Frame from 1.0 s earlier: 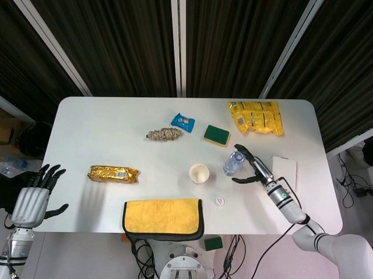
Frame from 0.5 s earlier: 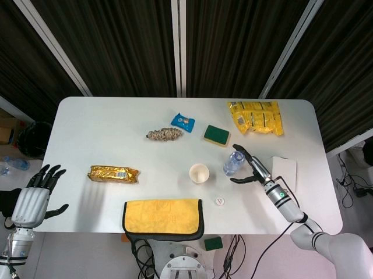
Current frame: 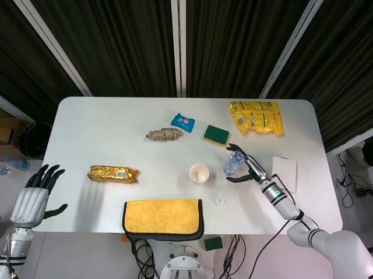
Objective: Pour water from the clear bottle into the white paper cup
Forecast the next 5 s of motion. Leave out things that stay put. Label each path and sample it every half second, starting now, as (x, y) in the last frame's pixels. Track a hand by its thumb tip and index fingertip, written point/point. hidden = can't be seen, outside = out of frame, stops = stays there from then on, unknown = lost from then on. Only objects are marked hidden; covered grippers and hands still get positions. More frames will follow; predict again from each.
clear plastic water bottle: (234, 163) (234, 164) (237, 164) (241, 161) (239, 158) (231, 156) (226, 156) (226, 155) (225, 154) stops
left robot hand: (67, 205)/(65, 170) (65, 205)/(63, 170) (65, 205)/(62, 170) (64, 205)/(60, 170) (63, 205)/(60, 170) (63, 205)/(60, 170) (62, 205)/(59, 170) (61, 205)/(57, 170) stops
right robot hand: (226, 178)/(227, 148) (224, 174)/(223, 153) (224, 169)/(224, 162) (227, 165)/(230, 161) (226, 163)/(229, 157) (228, 165)/(224, 151) (226, 166)/(219, 149) (224, 166)/(215, 148) (223, 165)/(213, 147) stops

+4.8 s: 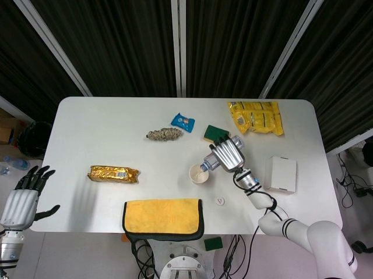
clear plastic water bottle: (223, 153) (223, 152) (223, 152) (223, 153) (223, 155) (229, 154) (237, 155) (234, 160) stops
left robot hand: (59, 206)/(55, 170) (59, 206)/(55, 170) (60, 206)/(55, 170) (60, 206)/(55, 171) (60, 207)/(56, 172) (63, 208)/(60, 173) stops
right robot hand: (220, 164)/(210, 146) (220, 163)/(210, 145) (220, 163)/(210, 145) (221, 164)/(211, 146) (219, 165)/(214, 148) (221, 160)/(221, 149) (224, 155)/(227, 153) (222, 161)/(225, 159) (221, 168)/(222, 153) (242, 179)/(246, 150) (270, 189)/(279, 153)

